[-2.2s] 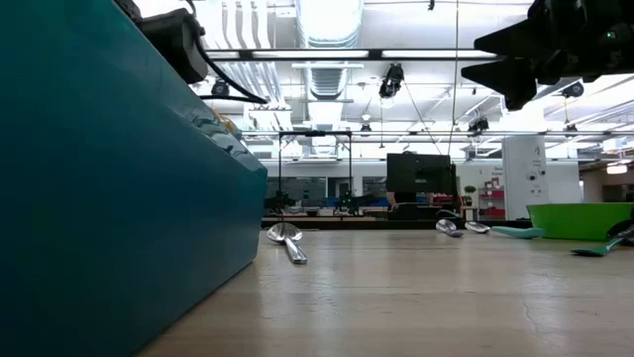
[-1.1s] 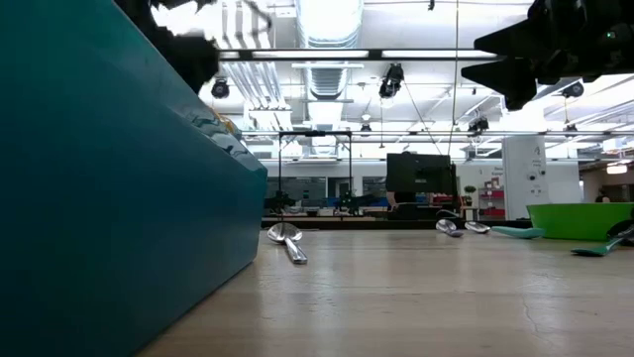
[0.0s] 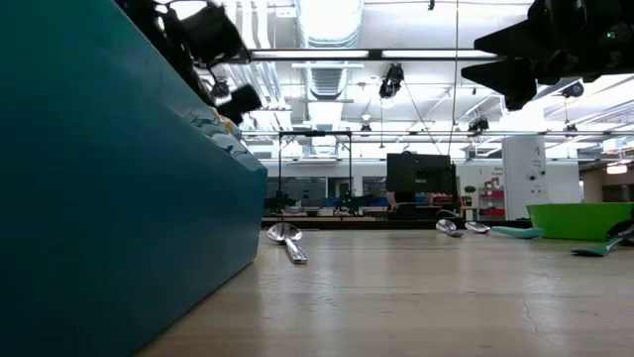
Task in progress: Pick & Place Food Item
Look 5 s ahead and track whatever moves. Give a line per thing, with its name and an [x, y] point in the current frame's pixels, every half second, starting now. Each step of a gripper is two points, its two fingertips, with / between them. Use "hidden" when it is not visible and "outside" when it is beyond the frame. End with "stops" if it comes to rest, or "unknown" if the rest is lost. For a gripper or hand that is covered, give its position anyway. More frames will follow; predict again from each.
robot's left gripper: [219, 162]/[240, 151] [224, 201]/[245, 191] [231, 218]/[251, 208] [247, 207]/[267, 195] [251, 174]/[267, 163] [239, 170]/[260, 164] [249, 196]/[271, 192] [238, 194]/[260, 190] [254, 202]/[274, 197] [259, 202]/[278, 198] [258, 212]/[277, 207]

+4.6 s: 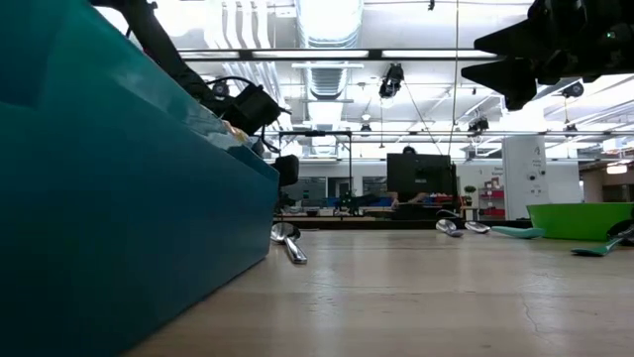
robot's left gripper: [258, 203]/[277, 199] [258, 211]/[278, 206] [275, 164]/[293, 157] [258, 186]/[277, 180] [251, 205]/[270, 200] [255, 196]/[275, 191] [292, 187]/[312, 179] [301, 195]/[321, 187] [290, 168]/[309, 161] [242, 96]/[263, 95] [210, 65]/[219, 54]

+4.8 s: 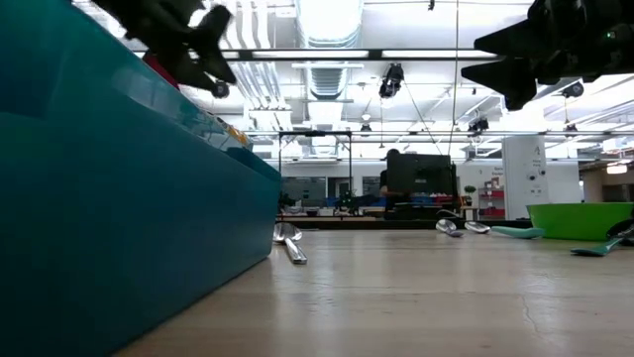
robot's left gripper: [217, 83]/[234, 76] [187, 67]/[191, 54] [179, 82]/[183, 68] [177, 88]/[181, 76] [178, 88]/[182, 75] [171, 105]/[175, 95] [166, 116]/[169, 108] stops
robot's right gripper: [473, 46]/[461, 72] [473, 46]/[461, 72] [473, 46]/[461, 72] [473, 46]/[461, 72] [473, 46]/[461, 72] [473, 46]/[461, 72] [473, 46]/[461, 72] [473, 46]/[461, 72] [473, 45]/[461, 72] [468, 40]/[459, 63] [412, 84]/[415, 102]

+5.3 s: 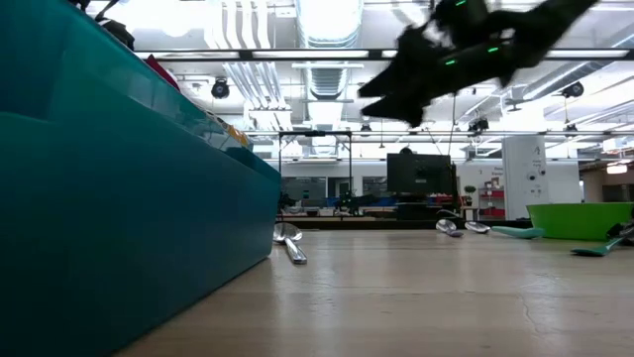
robot's right gripper: [355, 95]/[359, 113] [304, 144]/[314, 160] [294, 162]/[308, 177] [296, 190]/[310, 201] [301, 200]/[315, 206] [308, 204]/[322, 209] [281, 183]/[292, 200] [294, 191]/[306, 211] [308, 211]/[323, 225] [298, 206]/[313, 220] [294, 209]/[310, 224]

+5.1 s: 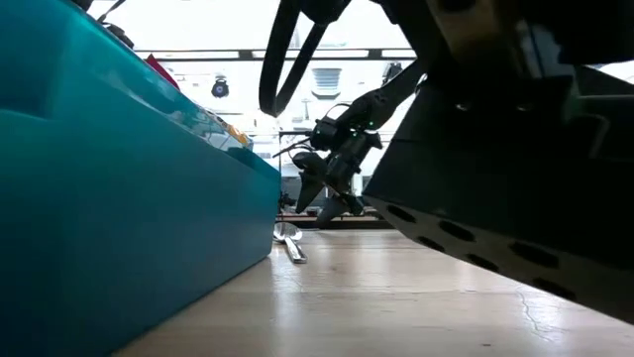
robot's left gripper: [162, 122]/[166, 115] [162, 122]/[166, 115] [162, 122]/[166, 115] [162, 122]/[166, 115] [162, 123]/[165, 115] [162, 123]/[165, 115] [162, 124]/[165, 116] [162, 124]/[165, 117] [162, 125]/[165, 118] [154, 153]/[157, 150] [148, 181]/[149, 181]
robot's right gripper: [294, 210]/[311, 225] [287, 186]/[300, 202] [289, 200]/[300, 206] [278, 192]/[288, 200] [287, 155]/[307, 162] [295, 172]/[317, 180] [291, 196]/[311, 203] [313, 211]/[332, 214] [317, 218]/[333, 221] [296, 206]/[309, 220] [297, 204]/[309, 222]

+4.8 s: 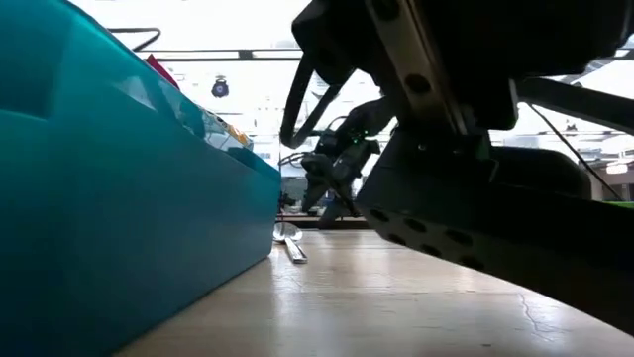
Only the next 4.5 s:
pinkish metal spoon: [290, 229] [290, 229] [296, 229] [302, 228] [309, 228] [323, 228] [328, 229] [333, 230] [342, 235] [342, 235]
robot's right gripper: [301, 210]/[314, 225] [295, 203]/[308, 222] [300, 209]/[316, 226] [318, 213]/[335, 230] [330, 221]/[348, 235] [350, 222]/[370, 234] [368, 228]/[385, 235] [368, 228]/[382, 237] [369, 217]/[383, 227] [355, 160]/[371, 166]

